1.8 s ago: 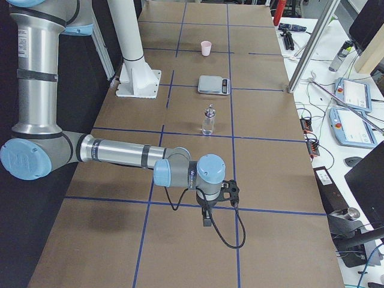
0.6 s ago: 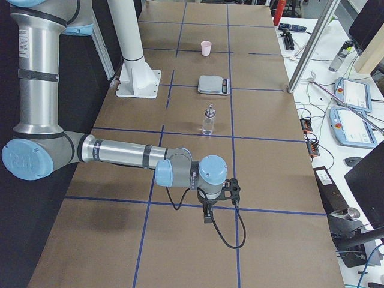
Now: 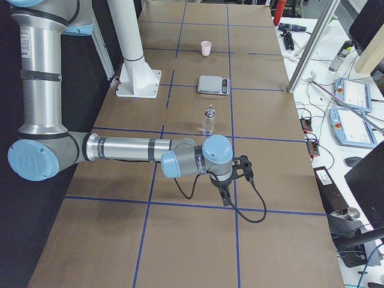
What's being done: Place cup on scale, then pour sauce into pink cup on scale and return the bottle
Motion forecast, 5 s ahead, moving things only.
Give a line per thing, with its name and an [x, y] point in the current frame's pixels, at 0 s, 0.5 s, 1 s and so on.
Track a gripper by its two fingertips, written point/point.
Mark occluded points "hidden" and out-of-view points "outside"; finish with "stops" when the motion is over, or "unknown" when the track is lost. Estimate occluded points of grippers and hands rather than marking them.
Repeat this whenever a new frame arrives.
robot's left gripper: outside outside outside outside [224, 10]/[221, 14] [214, 27]/[214, 31] [211, 34]/[211, 37] [211, 38]/[211, 41] stops
robot's right gripper: [220, 179]/[226, 200] [227, 157]/[235, 177] [230, 150]/[236, 170] [229, 149]/[236, 169] [229, 149]/[236, 169] [229, 149]/[235, 169] [228, 149]/[235, 169] stops

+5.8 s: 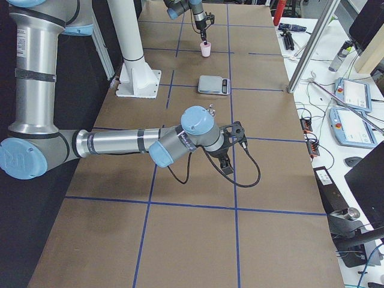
pink cup: [205, 49] [206, 57] [203, 68] [205, 74] [208, 76] [210, 77] stops
robot's left gripper: [210, 44]/[210, 44] [211, 50]/[211, 50] [208, 62]/[207, 62] [211, 67]/[211, 67] [214, 68]/[214, 69] [218, 70]/[218, 70] [218, 69]/[218, 72] [220, 51]/[217, 58] [225, 20]/[218, 27] outside outside
robot's right gripper: [225, 149]/[231, 169] [223, 148]/[229, 168] [222, 149]/[228, 169] [221, 149]/[227, 169] [220, 149]/[227, 169] [220, 150]/[226, 170] [220, 150]/[226, 170] [221, 144]/[226, 164] [217, 109]/[219, 129] [204, 81]/[204, 98] [196, 84]/[195, 98]

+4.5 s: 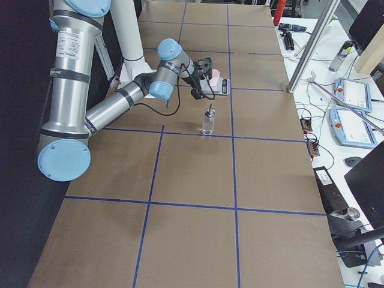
robot's right gripper: [204, 81]/[204, 98] [196, 84]/[195, 98] [195, 98]/[194, 111] [194, 102]/[194, 116] [195, 102]/[195, 116] [197, 108]/[197, 120] [198, 112]/[198, 124] [201, 112]/[201, 124] [205, 116]/[205, 128] [210, 116]/[209, 128] [211, 114]/[210, 126]

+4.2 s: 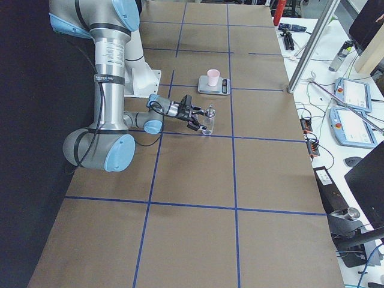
clear glass sauce bottle: [209, 121] [209, 121] [209, 121] [209, 121] [210, 117] [212, 109] [214, 100] [217, 90] stops
robot's right gripper: [208, 116]/[207, 128] [210, 115]/[209, 127] [212, 114]/[211, 126] [214, 113]/[213, 123] [215, 110]/[215, 118] [217, 100]/[218, 106] [218, 93]/[221, 96] [219, 84]/[222, 86] [219, 84]/[222, 86] [220, 81]/[223, 81] [219, 80]/[223, 77]

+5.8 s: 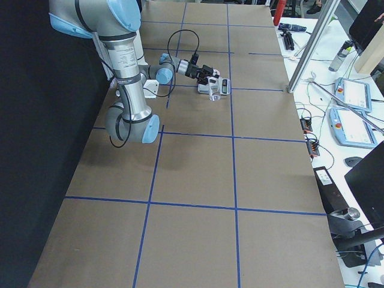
clear glass sauce bottle: [214, 87] [215, 84] [217, 83] [220, 86] [220, 83] stops

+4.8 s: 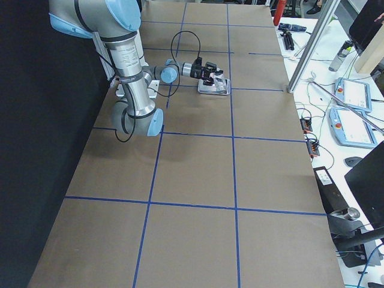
clear glass sauce bottle: [219, 81] [219, 79] [218, 76] [216, 71] [215, 66] [214, 72] [214, 81] [212, 90] [211, 98] [211, 105] [211, 112]
robot's right gripper: [221, 82]/[223, 73] [221, 78]/[223, 70] [220, 75]/[223, 69] [219, 68]/[222, 66] [218, 61]/[220, 61] [218, 64]/[221, 66] [218, 75]/[219, 79] [216, 85]/[217, 92] [216, 91]/[217, 98] [216, 101]/[217, 109] [216, 107]/[216, 115]

